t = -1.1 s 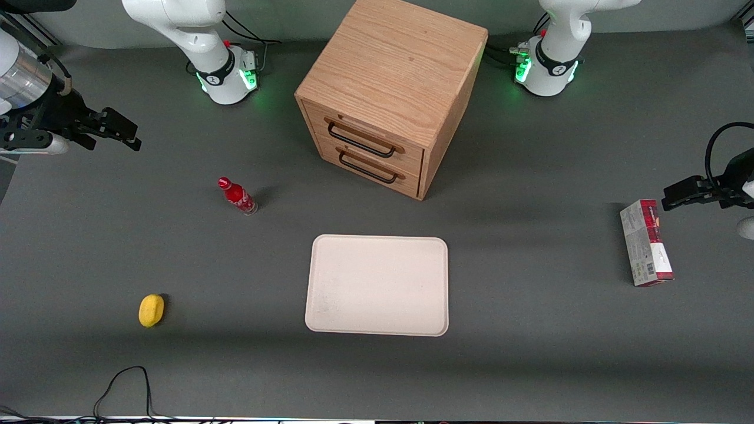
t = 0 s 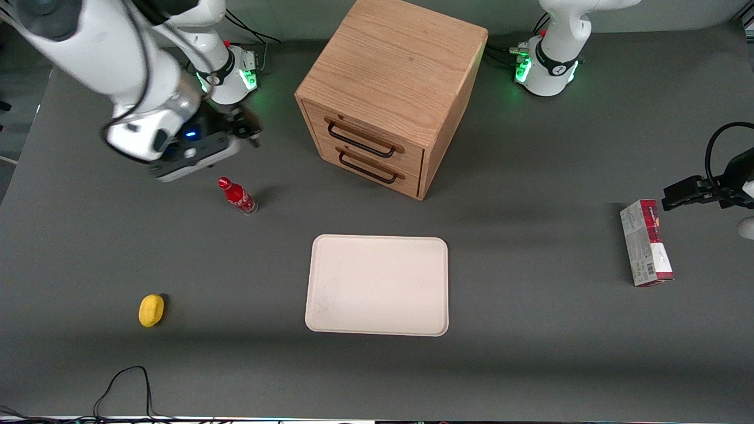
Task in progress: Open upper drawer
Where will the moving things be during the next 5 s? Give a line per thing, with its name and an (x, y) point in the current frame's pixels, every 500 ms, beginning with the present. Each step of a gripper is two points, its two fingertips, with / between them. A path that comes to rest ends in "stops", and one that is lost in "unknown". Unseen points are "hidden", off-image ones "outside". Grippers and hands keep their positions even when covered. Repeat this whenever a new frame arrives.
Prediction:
wooden upper drawer with black handle: (386, 93) (386, 93) (386, 93) (386, 93) (384, 97) (376, 114) (363, 138) (351, 160) (341, 179) stops
gripper: (210, 163)/(253, 145) (302, 136)/(328, 100) (329, 156)/(344, 118) (343, 168)/(357, 133) (347, 177)/(361, 144) (341, 196)/(356, 163) (315, 229)/(330, 196) (298, 249)/(314, 215) (283, 271)/(302, 237) (262, 285)/(285, 250) (160, 281)/(199, 249)

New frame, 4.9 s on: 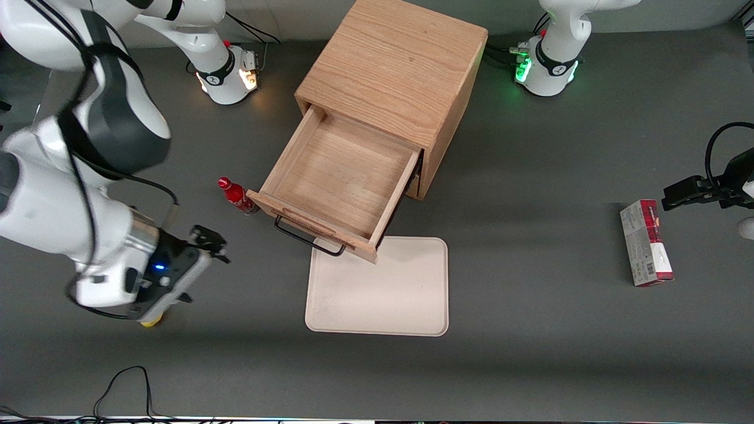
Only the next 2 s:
gripper: (187, 296)/(222, 260) (108, 212)/(150, 198) (100, 153)/(144, 149) (97, 157)/(141, 155) (94, 158)/(136, 156)

